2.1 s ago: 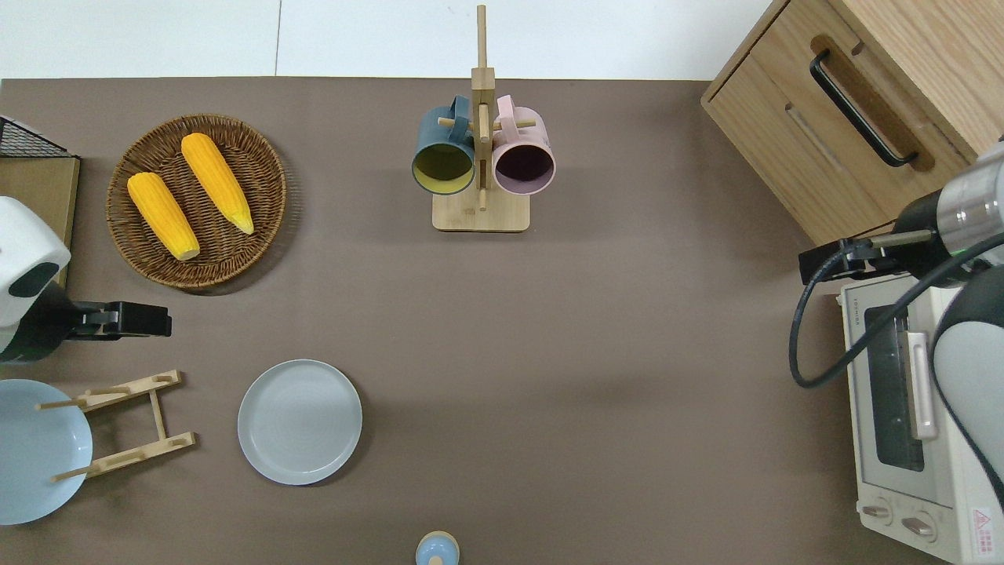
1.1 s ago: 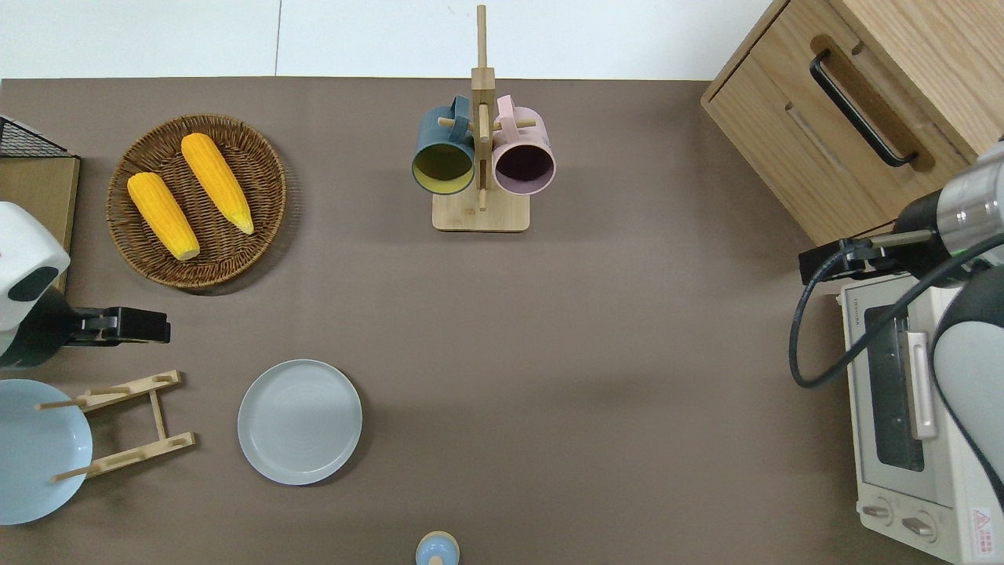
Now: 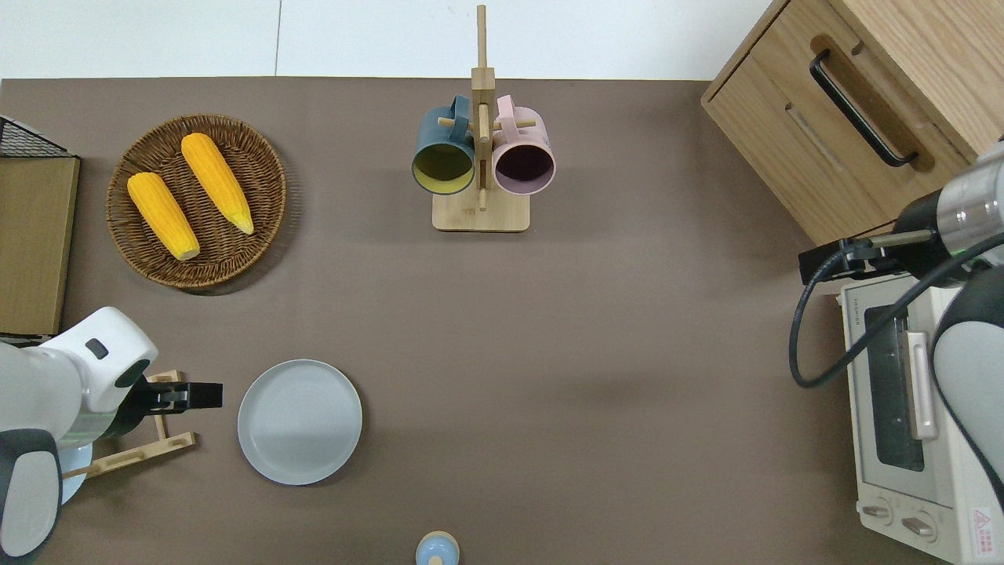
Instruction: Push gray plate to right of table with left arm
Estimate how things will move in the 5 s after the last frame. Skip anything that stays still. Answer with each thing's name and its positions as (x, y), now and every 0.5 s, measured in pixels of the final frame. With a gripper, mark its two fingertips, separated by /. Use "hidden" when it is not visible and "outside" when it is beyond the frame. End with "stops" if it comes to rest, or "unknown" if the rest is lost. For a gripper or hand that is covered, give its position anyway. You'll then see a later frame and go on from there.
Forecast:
gray plate: (300, 422) (300, 422) (300, 422) (300, 422) (300, 422) (314, 419) (337, 413) (361, 408) (423, 403) (491, 398) (545, 389)
robot's left gripper: (214, 399)/(146, 404) (227, 413)/(161, 419) (245, 418)/(183, 424) (258, 419)/(199, 425) (269, 419)/(212, 424) (260, 419)/(231, 422) (247, 419)/(246, 419) (294, 414)/(293, 414) (371, 411)/(370, 411) (440, 413)/(439, 413) (513, 406)/(512, 407)

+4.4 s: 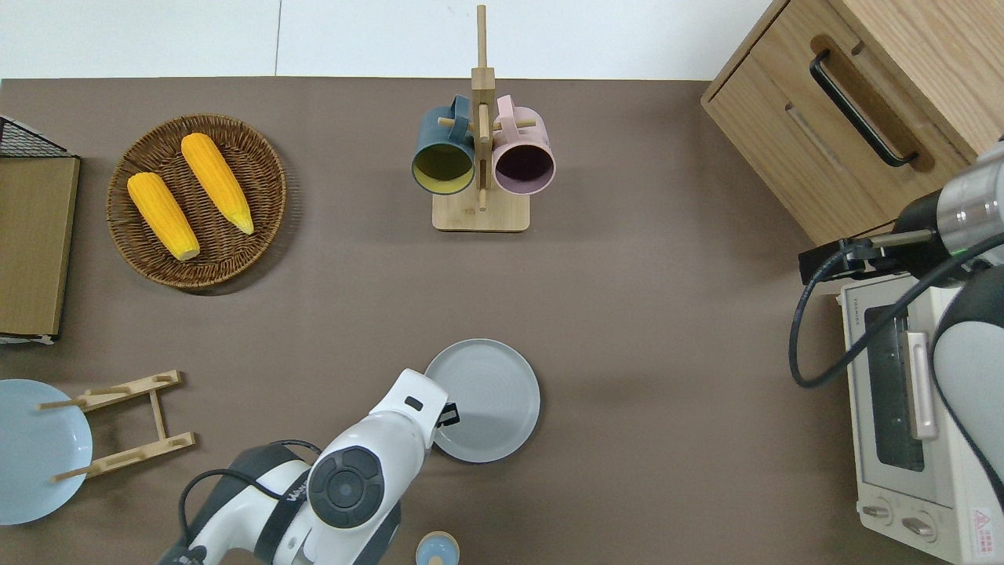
gray plate: (480, 400) (535, 391) (589, 382) (640, 374) stops
robot's left gripper: (426, 413)/(425, 413) (500, 408)/(499, 409) (564, 404)/(563, 404) (586, 391)/(584, 391) (599, 381)/(568, 393) (603, 375)/(552, 396) (572, 369)/(517, 388) (480, 357)/(419, 373) (381, 356)/(313, 369) (273, 352)/(201, 359) (202, 361)/(123, 365)

